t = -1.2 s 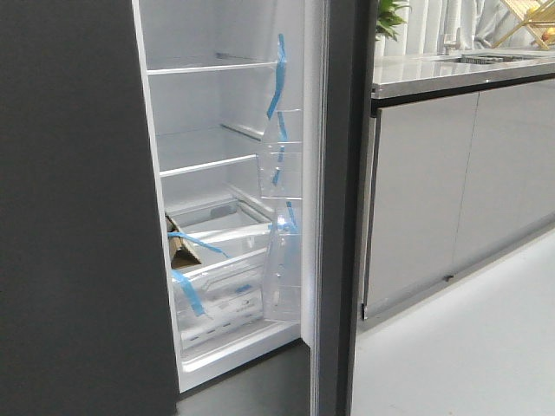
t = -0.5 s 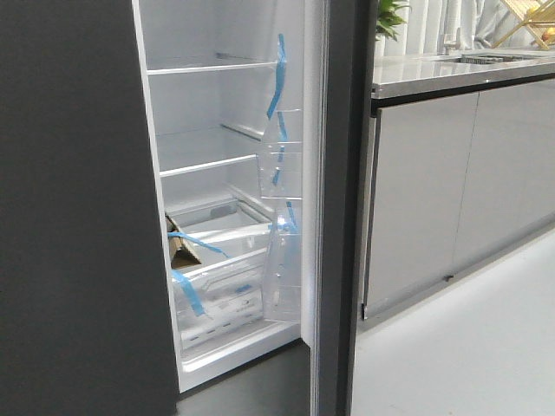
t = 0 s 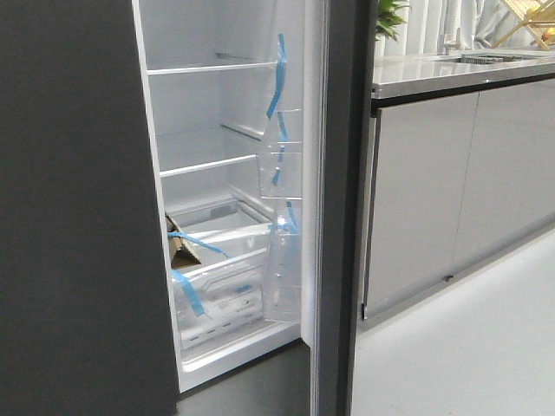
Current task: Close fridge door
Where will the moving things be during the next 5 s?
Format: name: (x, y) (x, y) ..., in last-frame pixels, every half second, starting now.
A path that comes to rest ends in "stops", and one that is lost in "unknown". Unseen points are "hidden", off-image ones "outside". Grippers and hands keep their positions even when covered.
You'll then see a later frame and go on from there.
dark gray fridge door: (328, 199) (329, 198) (333, 201) (358, 203) (376, 204) (386, 205) (388, 205) (390, 205) (390, 205) (390, 205) (336, 203)

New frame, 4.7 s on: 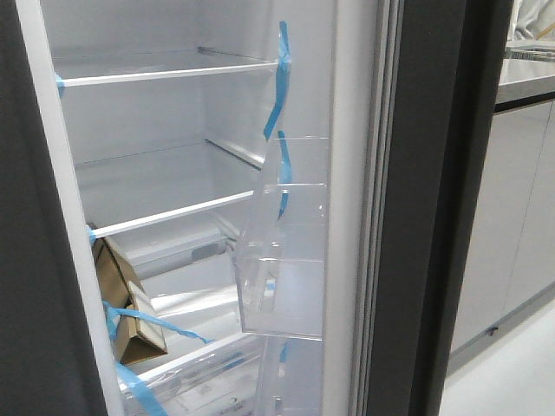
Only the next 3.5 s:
dark gray fridge door: (390, 205) (300, 201) (235, 199) (223, 199) stops

